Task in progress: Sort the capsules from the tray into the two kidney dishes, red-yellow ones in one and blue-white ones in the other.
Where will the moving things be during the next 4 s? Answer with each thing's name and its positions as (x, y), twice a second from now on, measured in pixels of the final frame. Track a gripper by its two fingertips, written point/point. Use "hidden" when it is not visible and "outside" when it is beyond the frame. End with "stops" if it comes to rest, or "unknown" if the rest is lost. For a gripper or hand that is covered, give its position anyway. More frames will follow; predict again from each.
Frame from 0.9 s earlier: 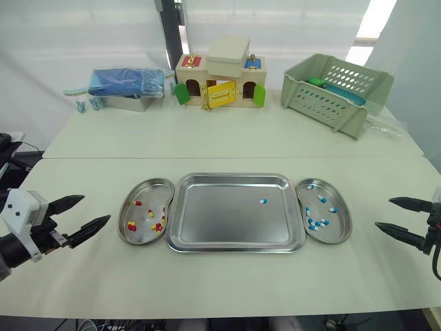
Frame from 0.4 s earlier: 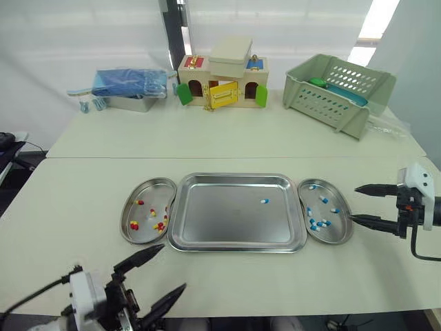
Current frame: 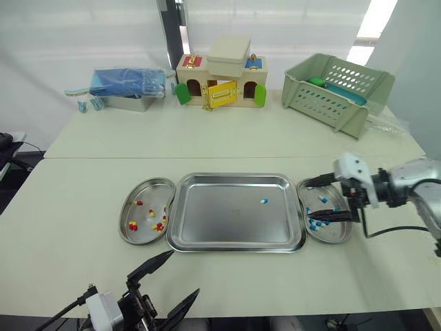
blue-white capsule: (264, 201) (264, 201) (263, 202) (271, 203) (312, 210) (334, 226) (335, 239) stops
left gripper: (174, 250)/(200, 288) (178, 249)/(205, 284) (178, 249)/(205, 284) (181, 250)/(208, 288) (198, 256)/(218, 307) (206, 255)/(221, 309) (190, 246)/(207, 291) (118, 223)/(142, 250) (47, 213)/(76, 231)
right gripper: (304, 184)/(307, 216) (263, 184)/(263, 209) (262, 193)/(261, 207) (269, 200)/(268, 206) (311, 206)/(310, 212) (334, 216)/(332, 226) (352, 209)/(347, 233) (381, 209)/(371, 232) (386, 209)/(376, 232)

